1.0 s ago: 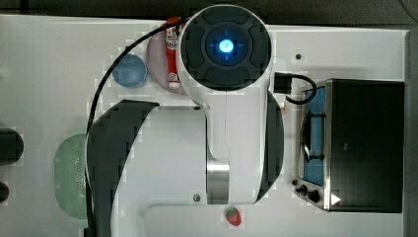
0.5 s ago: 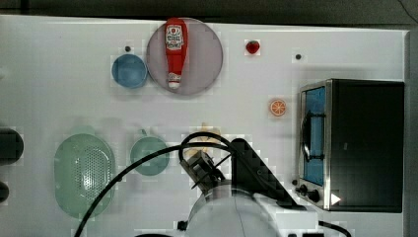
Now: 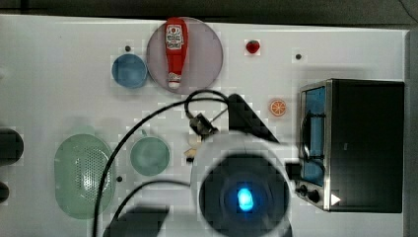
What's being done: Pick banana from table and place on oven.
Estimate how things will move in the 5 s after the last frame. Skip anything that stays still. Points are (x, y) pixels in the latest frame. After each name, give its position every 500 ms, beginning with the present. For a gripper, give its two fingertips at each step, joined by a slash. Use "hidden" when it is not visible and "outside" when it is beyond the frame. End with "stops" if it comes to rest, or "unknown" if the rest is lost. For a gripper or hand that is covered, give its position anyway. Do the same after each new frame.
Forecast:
peeled yellow toy banana: (204, 143) (204, 143) (204, 143) (204, 143) hidden hidden hidden (256, 113) (341, 127) hidden (357, 139)
gripper: (236, 163)/(208, 128) (226, 151)/(206, 127) (222, 159)/(204, 138) (210, 150)/(193, 132) (205, 151)/(197, 143) (205, 141)/(197, 133) (215, 137)/(203, 125) (265, 128)/(254, 113) (369, 150)/(361, 137) (395, 169)/(381, 154) (399, 156)/(370, 131)

